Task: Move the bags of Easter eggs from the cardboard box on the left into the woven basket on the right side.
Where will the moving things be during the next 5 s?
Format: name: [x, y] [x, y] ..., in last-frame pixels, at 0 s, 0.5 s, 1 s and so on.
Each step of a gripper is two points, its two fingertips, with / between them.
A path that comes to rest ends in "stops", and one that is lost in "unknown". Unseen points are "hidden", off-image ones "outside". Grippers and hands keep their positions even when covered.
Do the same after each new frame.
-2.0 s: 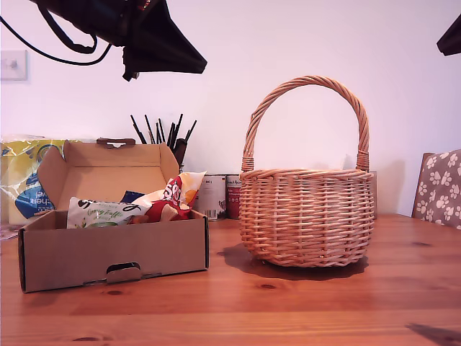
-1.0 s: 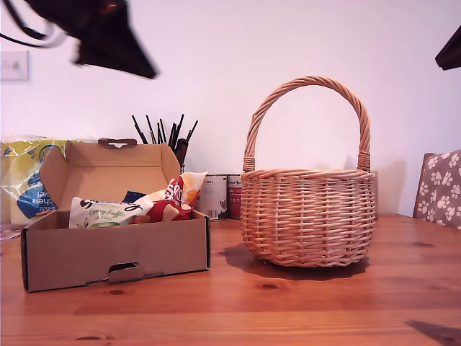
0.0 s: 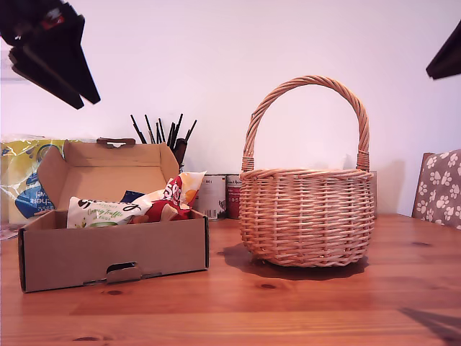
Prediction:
white Galaxy egg bag: [108, 225] [108, 225] [107, 227] [105, 229] [101, 227] [97, 225] [92, 222] [92, 222] [92, 224] [94, 227] [97, 203]
robot's left gripper: [80, 107]/[97, 102] [98, 168]/[104, 177] [94, 232]/[97, 243] [89, 237]/[94, 245] [87, 238]/[92, 240] [103, 151]/[109, 148] [130, 127]/[134, 125] [89, 170]/[107, 172] [82, 238]/[100, 244] [92, 248]/[97, 249] [98, 235]/[99, 235]
robot's right gripper: [430, 74]/[431, 75] [429, 96]/[430, 97] stops

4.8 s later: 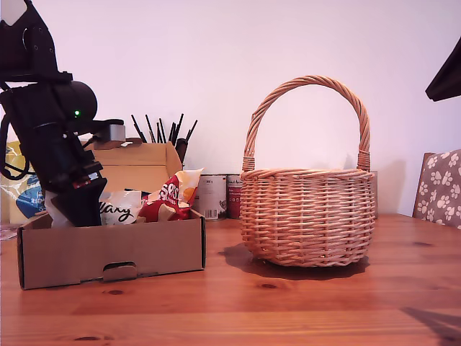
white Galaxy egg bag: [94, 226] [101, 168] [192, 105] [273, 85] hidden hidden hidden hidden hidden hidden hidden
red Maltesers bag: [160, 206] [160, 206] [160, 206] [160, 206] [160, 206] [160, 206] [160, 206] [160, 206] [160, 206] [156, 213] [147, 198]
blue Terry's egg bag: [130, 218] [130, 218] [130, 218] [130, 218] [130, 218] [130, 218] [130, 218] [130, 218] [130, 218] [126, 224] [121, 226]
robot's left gripper: [95, 247]/[97, 247] [103, 177]/[104, 177] [192, 112]/[192, 111] [282, 54]/[283, 54] [307, 124]/[309, 124] [283, 120]/[295, 121] [199, 92]/[199, 92] [160, 120]/[161, 120] [164, 187]/[177, 199] [160, 225]/[175, 242] [153, 231]/[158, 235]
robot's right gripper: [429, 96]/[430, 96] [429, 96]/[430, 97] [429, 96]/[430, 97] [429, 96]/[430, 97] [429, 96]/[430, 97] [429, 96]/[430, 97] [412, 77]/[413, 77] [355, 41]/[356, 42] [359, 43]/[359, 44] stops

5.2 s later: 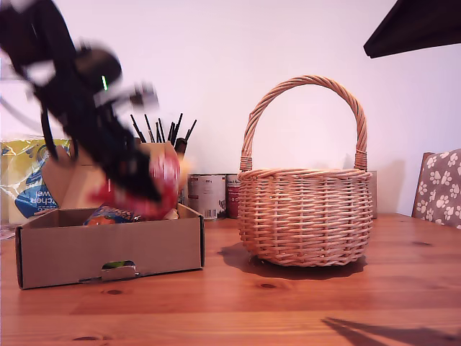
red Maltesers bag: [143, 185] [211, 103] [274, 87] [298, 117] hidden hidden hidden hidden hidden hidden hidden
robot's left gripper: [154, 198]/[159, 201] [196, 91]/[201, 88] [305, 75]/[312, 74] [309, 130]/[317, 132] [296, 126]/[328, 135] [278, 138]/[300, 144] [190, 93]/[191, 93] [123, 123]/[123, 123] [87, 130]/[101, 129] [85, 209]/[115, 213] [98, 237]/[127, 238]
robot's right gripper: [363, 52]/[364, 52] [370, 55]/[371, 55] [432, 19]/[433, 19] [457, 4]/[458, 5] [459, 11]/[460, 11] [459, 11]/[460, 11] [430, 14]/[430, 14] [373, 31]/[374, 31] [366, 35]/[367, 35] stops

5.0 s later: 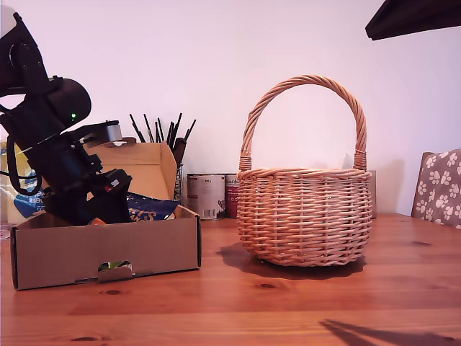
blue Terry's egg bag: [125, 223] [128, 218] [131, 213] [152, 118] [253, 73] [310, 104] [297, 133] [303, 141] [309, 149] [315, 158] [315, 158]
robot's left gripper: [98, 237]/[127, 238] [108, 238]/[116, 238] [124, 227]/[125, 227] [145, 117]/[146, 117] [246, 77]/[246, 76] [301, 100]/[302, 100] [295, 129]/[297, 129] [283, 124]/[303, 121] [240, 79]/[241, 79] [141, 111]/[141, 111] [124, 156]/[138, 155]
robot's right gripper: [365, 34]/[366, 34] [365, 34]/[366, 34] [366, 35]/[367, 35] [366, 35]/[367, 36] [402, 38]/[403, 38] [433, 15]/[434, 15] [435, 15]/[436, 15] [435, 15]/[436, 16] [433, 16]/[434, 16] outside [374, 22]/[375, 23]

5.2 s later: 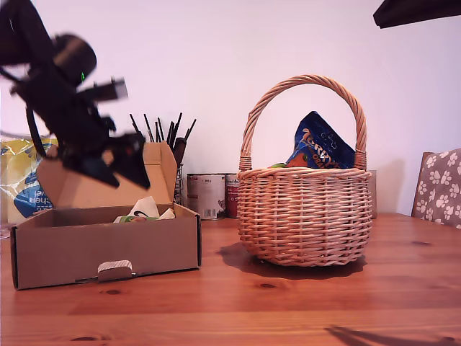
blue Terry's egg bag: [315, 158] [315, 158] [315, 158] [315, 158] [315, 158] [315, 158] [311, 163] [307, 170] [302, 177] stops
cream and green egg bag: [140, 228] [140, 228] [139, 228] [140, 226] [145, 191] [200, 125] [239, 120] [263, 143] [287, 167] [295, 176] [296, 179]
robot's left gripper: [118, 185]/[147, 187] [109, 211]/[144, 213] [113, 237]/[150, 234] [122, 238]/[142, 237] [134, 224]/[144, 222] [177, 126]/[183, 119] [287, 88]/[295, 82] [295, 171]/[305, 170] [293, 160]/[318, 156] [272, 117]/[292, 108] [217, 124]/[218, 124]
robot's right gripper: [372, 24]/[373, 25] [372, 24]/[372, 25] [371, 23]/[372, 23] [371, 22]/[372, 23] [371, 22]/[372, 23] [378, 25]/[379, 26] outside outside outside outside outside

